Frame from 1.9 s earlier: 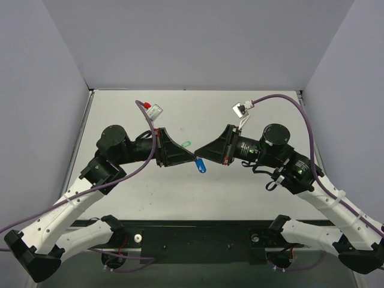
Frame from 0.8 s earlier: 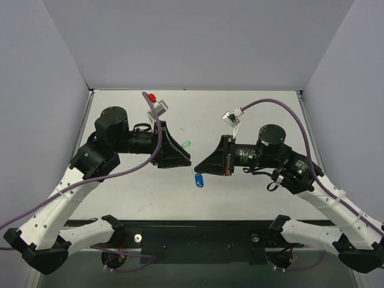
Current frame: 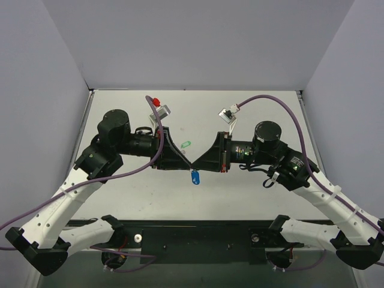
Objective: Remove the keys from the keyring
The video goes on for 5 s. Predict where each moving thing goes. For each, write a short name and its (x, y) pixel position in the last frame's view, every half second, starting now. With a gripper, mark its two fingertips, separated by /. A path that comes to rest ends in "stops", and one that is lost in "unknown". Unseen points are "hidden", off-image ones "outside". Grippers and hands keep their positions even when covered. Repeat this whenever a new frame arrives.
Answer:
blue key tag: (195, 177) (194, 179) (194, 176) (191, 161) (188, 150) (192, 148) (193, 158) (205, 175) (197, 174) (196, 159) (199, 158)
thin metal keyring: (193, 169) (191, 170) (192, 167) (189, 151) (188, 140) (191, 143) (195, 153) (201, 169) (199, 166) (196, 155) (196, 151)
robot's left gripper: (191, 165)/(191, 166) (191, 166)/(190, 167) (192, 164)/(192, 164) (192, 148)/(192, 148) (185, 134)/(185, 134) (173, 139)/(183, 138) (180, 151)/(184, 158) (186, 150)/(184, 158) (189, 149)/(188, 154) (192, 150)/(191, 154) (197, 153)/(197, 154)
robot's right gripper: (191, 166)/(191, 166) (190, 167)/(190, 166) (191, 164)/(191, 164) (190, 148)/(190, 148) (185, 134)/(185, 134) (187, 135)/(188, 135) (195, 150)/(195, 150) (201, 165)/(201, 165) (198, 162)/(199, 161) (196, 151)/(196, 151) (195, 148)/(196, 148)

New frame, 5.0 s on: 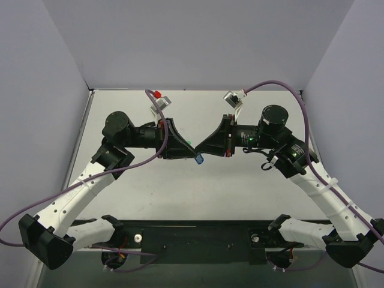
blue key tag: (199, 158) (206, 153) (208, 146) (208, 141) (207, 141) (204, 149) (202, 159) (201, 160) (204, 155) (207, 154) (207, 153)
thin metal keyring: (196, 151) (198, 149) (200, 143) (201, 137) (201, 139) (201, 146) (203, 152) (202, 152) (201, 149) stops
robot's left gripper: (197, 153)/(197, 154) (201, 153)/(201, 153) (203, 146)/(203, 146) (204, 140)/(204, 140) (200, 139)/(202, 141) (192, 140)/(197, 147) (190, 144)/(191, 150) (195, 147)/(193, 152) (201, 151)/(200, 155) (203, 150)/(202, 153) (203, 151)/(203, 151)
robot's right gripper: (195, 148)/(196, 148) (197, 146)/(197, 145) (198, 139)/(199, 138) (199, 133)/(200, 132) (199, 136)/(199, 136) (201, 143)/(201, 142) (202, 147)/(202, 147) (200, 146)/(200, 146) (200, 144)/(200, 144) stops

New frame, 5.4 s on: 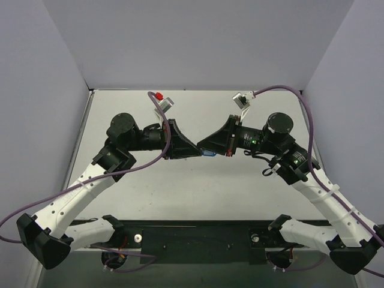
blue key tag: (208, 152) (205, 141) (197, 144) (199, 143) (200, 152) (199, 156) (198, 154) (199, 149) (201, 144) (200, 137) (201, 136)
thin metal keyring: (199, 148) (196, 138) (196, 136) (199, 137) (201, 144) (199, 148) (198, 146) (199, 143) (201, 136) (201, 129) (201, 129)
robot's left gripper: (202, 151)/(202, 151) (198, 141)/(198, 141) (192, 137)/(195, 136) (174, 132)/(183, 136) (186, 142)/(187, 148) (191, 141)/(190, 146) (191, 138)/(191, 143) (197, 142)/(197, 143) (202, 137)/(202, 137) (200, 127)/(200, 127) (192, 125)/(197, 122)
robot's right gripper: (197, 144)/(197, 144) (194, 133)/(195, 133) (194, 130)/(194, 130) (200, 131)/(201, 131) (200, 138)/(201, 138) (198, 144)/(199, 143) (197, 141)/(197, 140) (197, 138)/(197, 137) (200, 132)/(200, 131) (201, 123)/(202, 122) (202, 127)/(202, 127)

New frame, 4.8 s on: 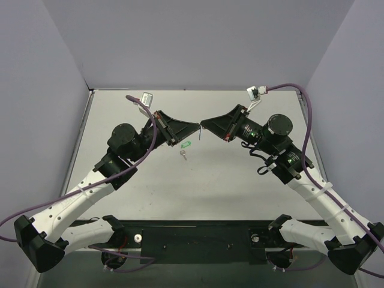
blue key tag: (200, 134) (201, 140) (201, 147) (199, 150) (197, 150) (195, 150) (195, 144) (193, 139) (194, 145) (194, 151) (196, 152)
thin metal keyring: (201, 127) (201, 133) (201, 140) (199, 142) (199, 141) (199, 138) (196, 132) (193, 129) (193, 137) (196, 144) (196, 145)
robot's left gripper: (199, 124)/(199, 124) (172, 115)/(179, 115) (184, 134)/(184, 140) (192, 136)/(190, 142) (201, 144)/(201, 147) (203, 143)/(203, 143) (198, 135)/(198, 135) (195, 130)/(195, 130) (188, 136)/(194, 138) (186, 140)/(189, 144) (190, 145)/(189, 150)
robot's right gripper: (201, 122)/(202, 122) (203, 127)/(203, 127) (200, 137)/(200, 137) (197, 137)/(197, 137) (197, 137)/(197, 136) (197, 134)/(197, 134) (192, 127)/(193, 127) (189, 123)/(190, 122) (191, 131)/(191, 131) (194, 139)/(195, 139) (195, 145)/(196, 145)

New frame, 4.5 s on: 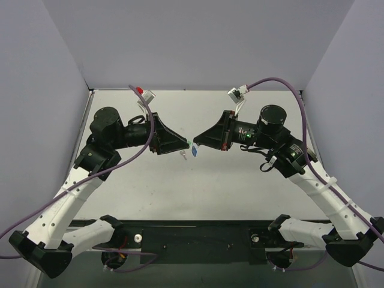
blue key tag: (194, 151) (196, 152) (197, 154) (198, 154) (198, 150) (199, 142) (199, 135) (198, 139) (194, 150) (196, 155) (196, 154)
thin metal keyring: (196, 144) (196, 145) (196, 146) (197, 145) (197, 140) (196, 131) (195, 125) (195, 129) (195, 142) (196, 148) (196, 147)
robot's left gripper: (186, 140)/(189, 144) (190, 145)/(189, 150) (194, 147)/(192, 151) (199, 151)/(199, 151) (201, 145)/(201, 145) (201, 131)/(201, 131) (197, 126)/(197, 126) (194, 134)/(197, 130) (179, 137)/(184, 141) (185, 146)/(184, 153) (196, 148)/(195, 153)
robot's right gripper: (194, 139)/(195, 139) (195, 145)/(196, 145) (193, 144)/(194, 144) (193, 141)/(194, 140) (194, 135)/(194, 135) (193, 122)/(193, 122) (190, 119)/(191, 119) (191, 125)/(191, 124) (192, 137)/(193, 136) (193, 143)/(193, 143) (192, 142)/(192, 142)

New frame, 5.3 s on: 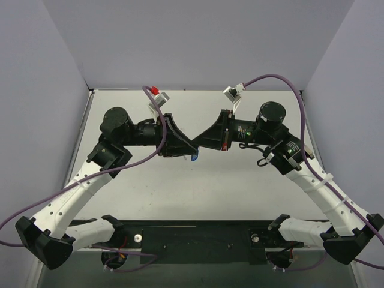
blue key tag: (195, 154) (204, 149) (206, 142) (207, 137) (207, 135) (203, 137) (195, 140) (193, 150) (194, 153) (192, 154) (195, 151)
thin metal keyring: (196, 146) (197, 140) (198, 134) (199, 129) (198, 127) (196, 129) (195, 133) (194, 143) (194, 145) (193, 145) (193, 140)
robot's left gripper: (198, 147)/(197, 150) (200, 144)/(200, 144) (202, 137)/(202, 137) (201, 132)/(201, 132) (199, 130)/(199, 130) (197, 131)/(197, 131) (194, 135)/(194, 129) (180, 131)/(183, 129) (187, 138)/(189, 142) (192, 144)/(191, 147) (197, 145)/(197, 145)
robot's right gripper: (192, 141)/(192, 141) (194, 136)/(194, 136) (195, 129)/(195, 129) (194, 124)/(195, 124) (193, 122)/(194, 122) (192, 123)/(193, 123) (192, 126)/(192, 126) (189, 136)/(190, 136) (189, 140)/(189, 139) (187, 139)/(187, 139) (187, 136)/(188, 136)

